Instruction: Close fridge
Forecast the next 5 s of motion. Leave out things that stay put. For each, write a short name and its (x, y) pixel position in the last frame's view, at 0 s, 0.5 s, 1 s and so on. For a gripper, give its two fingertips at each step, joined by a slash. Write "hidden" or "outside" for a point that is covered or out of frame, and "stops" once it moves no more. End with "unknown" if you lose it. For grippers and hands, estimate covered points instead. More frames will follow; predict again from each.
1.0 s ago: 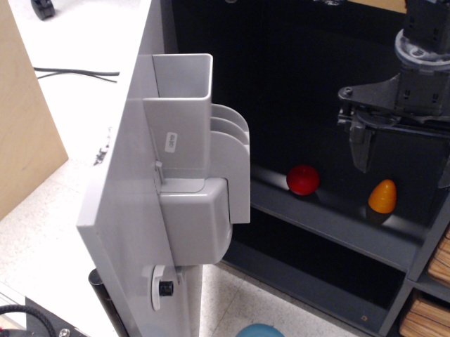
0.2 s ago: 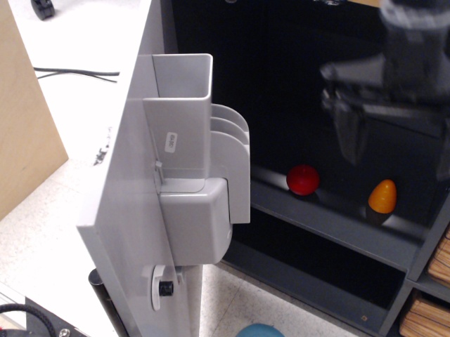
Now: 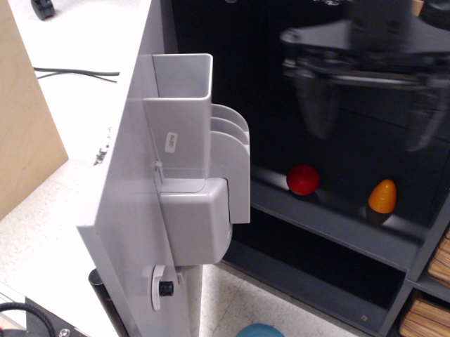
grey toy fridge door: (159, 192) (159, 192) (159, 192) (174, 191) (188, 190) (257, 180) (292, 169) (292, 169) (292, 169) (295, 165) (299, 157)
black robot gripper: (321, 138)/(413, 150) (203, 99)/(296, 110) (123, 84)/(217, 97) (129, 116)/(221, 128) (135, 149)/(225, 160) (250, 114)/(340, 113) (309, 79)/(413, 71) (240, 133)/(325, 143) (239, 182)/(309, 203) (294, 187)/(362, 209) (341, 176)/(410, 195)

